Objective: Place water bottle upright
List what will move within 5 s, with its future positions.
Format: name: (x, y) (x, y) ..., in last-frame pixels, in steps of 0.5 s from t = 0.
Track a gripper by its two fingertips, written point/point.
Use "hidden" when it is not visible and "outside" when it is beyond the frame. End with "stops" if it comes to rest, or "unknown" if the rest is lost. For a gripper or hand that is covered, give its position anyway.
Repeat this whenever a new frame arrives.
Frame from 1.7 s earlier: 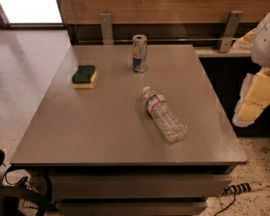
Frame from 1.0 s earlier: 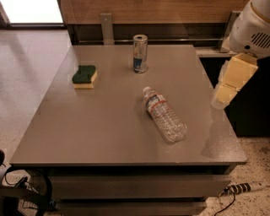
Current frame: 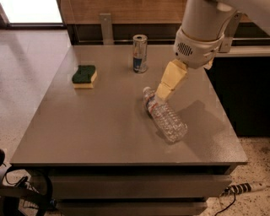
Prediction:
clear plastic water bottle: (165, 115) (165, 115) (165, 115) (165, 115) (165, 115) (165, 115) (165, 114) (165, 114) (168, 108) (173, 98) (178, 89)
robot gripper with yellow fingers: (159, 101)/(208, 68) (156, 96)/(208, 72) (151, 95)/(207, 79) (143, 97)/(203, 85) (135, 105)/(195, 89) (135, 114)/(191, 95) (143, 117)/(182, 101) (152, 118)/(175, 107) (155, 112)/(177, 100) (160, 103)/(182, 91) (165, 94)/(186, 82)

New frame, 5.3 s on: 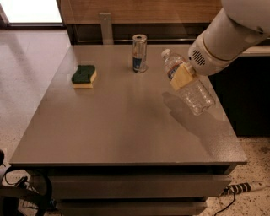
clear plastic water bottle: (188, 82) (191, 72) (191, 60) (185, 58) (182, 57) (174, 58) (157, 60) (155, 67) (156, 77) (157, 89) (158, 92)
robot gripper with yellow fingers: (174, 88)/(189, 77) (177, 77)/(189, 66) (178, 67)/(187, 56) (173, 66)/(182, 54) (170, 66)/(179, 53) (163, 67)/(173, 54) (147, 70)/(161, 56) (146, 77)/(161, 62) (146, 86)/(162, 71) (147, 97)/(163, 82) (148, 100)/(165, 85)

